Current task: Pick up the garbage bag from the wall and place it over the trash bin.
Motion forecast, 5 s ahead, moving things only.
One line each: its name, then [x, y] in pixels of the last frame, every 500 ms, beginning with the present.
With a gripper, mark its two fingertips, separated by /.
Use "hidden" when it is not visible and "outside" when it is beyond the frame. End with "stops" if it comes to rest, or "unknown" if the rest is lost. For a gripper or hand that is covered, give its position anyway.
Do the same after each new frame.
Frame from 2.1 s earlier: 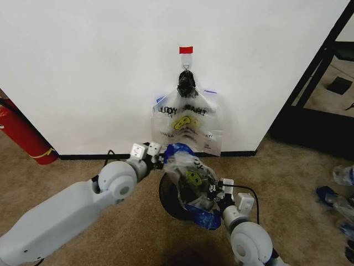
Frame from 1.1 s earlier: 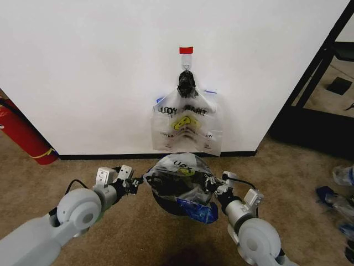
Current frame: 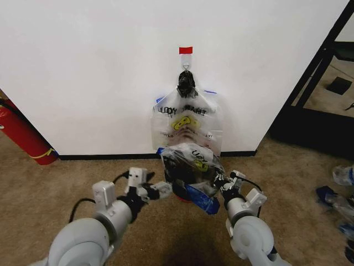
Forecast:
robot's left gripper: [154, 173]/[174, 176] [176, 187]/[197, 190] [179, 185]/[198, 188] [183, 189]/[191, 190] [185, 190]/[185, 190] [180, 200]/[180, 200] [174, 202]/[174, 202] [171, 198]/[172, 198] [158, 194]/[168, 195] [143, 170]/[161, 165] [149, 156]/[164, 149]

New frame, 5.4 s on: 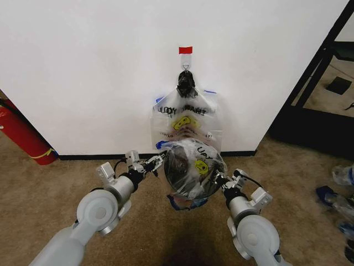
robot's left gripper: [156, 156]/[165, 152] [157, 154]/[158, 154] [155, 149]/[159, 147] [156, 151]/[164, 148] [163, 152]/[163, 152] [155, 159]/[155, 159] [151, 155]/[151, 155] [152, 146]/[159, 143] [158, 151]/[165, 149] [165, 152]/[165, 152] [160, 161]/[160, 161]

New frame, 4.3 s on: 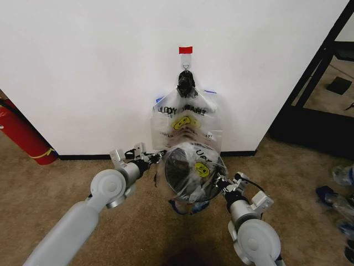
translucent smiley garbage bag with blue trim: [191, 176] [191, 177] [190, 178] [194, 176] [197, 174] [200, 171] [201, 170] [200, 166] [200, 165] [198, 165] [195, 167]
black mesh trash bin with red base: [196, 173] [195, 174] [194, 175] [197, 172] [199, 171] [201, 170] [202, 169] [201, 168] [202, 168] [201, 167] [197, 169]
robot's left gripper: [163, 152]/[165, 151] [163, 160]/[163, 160] [158, 162]/[158, 162] [135, 153]/[146, 152] [181, 159]/[189, 159] [195, 159]/[195, 159] [205, 152]/[205, 152] [202, 163]/[203, 163] [197, 166]/[197, 166] [202, 167]/[202, 167] [204, 163]/[204, 163]
robot's right gripper: [218, 170]/[218, 170] [218, 170]/[217, 170] [217, 171]/[217, 171] [220, 169]/[220, 169] [224, 164]/[224, 164] [226, 161]/[226, 161] [227, 162]/[227, 162] [227, 161]/[227, 161] [227, 161]/[227, 161] [226, 158]/[226, 158] [222, 160]/[222, 160]

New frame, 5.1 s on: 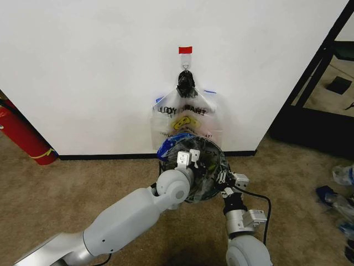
translucent smiley garbage bag with blue trim: [194, 167] [201, 165] [195, 168] [197, 170] [194, 172] [193, 173] [193, 171] [193, 170] [192, 170] [191, 171] [189, 172]
black mesh trash bin with red base: [196, 170] [203, 167] [198, 171] [200, 171] [196, 173] [196, 172] [195, 171] [195, 171] [195, 171] [194, 172] [192, 173]
robot's left gripper: [202, 161]/[202, 161] [204, 166]/[204, 166] [215, 171]/[215, 171] [215, 168]/[215, 168] [219, 169]/[219, 169] [216, 168]/[216, 168] [208, 166]/[208, 166] [206, 157]/[206, 157] [197, 159]/[197, 159] [205, 167]/[205, 167] [209, 177]/[209, 177]
robot's right gripper: [222, 159]/[222, 159] [227, 158]/[227, 158] [223, 159]/[222, 159] [225, 162]/[225, 162] [221, 165]/[220, 165] [219, 165]/[219, 164] [220, 163]/[220, 163] [219, 163]/[218, 163] [219, 163]/[219, 163] [219, 164]/[218, 164] [216, 163]/[215, 163]

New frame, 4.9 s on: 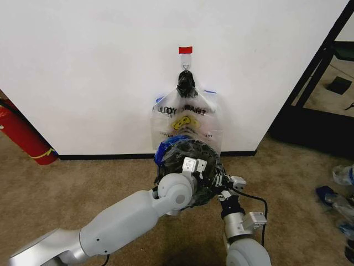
translucent smiley garbage bag with blue trim: [190, 171] [188, 173] [195, 170] [196, 170] [197, 170] [197, 170] [196, 171] [190, 176] [192, 174] [200, 171] [211, 169]
black mesh trash bin with red base: [192, 172] [191, 174] [197, 170] [199, 170] [199, 170] [199, 170] [199, 170] [194, 173] [196, 171] [202, 169] [209, 169]
robot's left gripper: [208, 176]/[208, 176] [206, 179]/[206, 179] [199, 174]/[199, 174] [182, 145]/[195, 147] [160, 142]/[181, 144] [164, 147]/[175, 148] [165, 146]/[165, 146] [158, 150]/[158, 150] [156, 146]/[159, 146] [138, 138]/[152, 135] [143, 165]/[154, 154]
robot's right gripper: [216, 163]/[216, 163] [215, 164]/[215, 164] [221, 162]/[221, 162] [223, 165]/[223, 165] [224, 166]/[223, 166] [224, 166]/[224, 165] [223, 166]/[223, 166] [219, 166]/[219, 166] [220, 165]/[220, 165] [223, 169]/[223, 169] [235, 172]/[235, 172]

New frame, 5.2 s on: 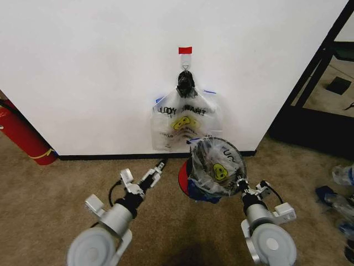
translucent smiley garbage bag with blue trim: [215, 169] [215, 171] [215, 170] [215, 171] [215, 171] [214, 172] [212, 173] [210, 172] [209, 171] [204, 175] [201, 177]
black mesh trash bin with red base: [212, 170] [211, 172] [211, 170] [212, 172] [212, 171] [210, 171] [209, 171] [207, 172] [207, 172] [203, 176] [201, 179]
robot's left gripper: [158, 169]/[168, 160] [164, 177]/[174, 174] [174, 178]/[181, 177] [179, 178]/[186, 178] [188, 181]/[190, 182] [188, 181]/[188, 181] [189, 188]/[189, 188] [182, 183]/[184, 183] [168, 183]/[179, 182] [161, 181]/[177, 182] [159, 173]/[175, 173]
robot's right gripper: [237, 175]/[237, 174] [237, 175]/[237, 175] [237, 174]/[237, 174] [237, 176]/[237, 175] [237, 175]/[237, 175] [236, 175]/[236, 175] [235, 175]/[235, 175] [233, 176]/[233, 176] [233, 176]/[233, 176] [234, 177]/[234, 177] [220, 178]/[220, 177]

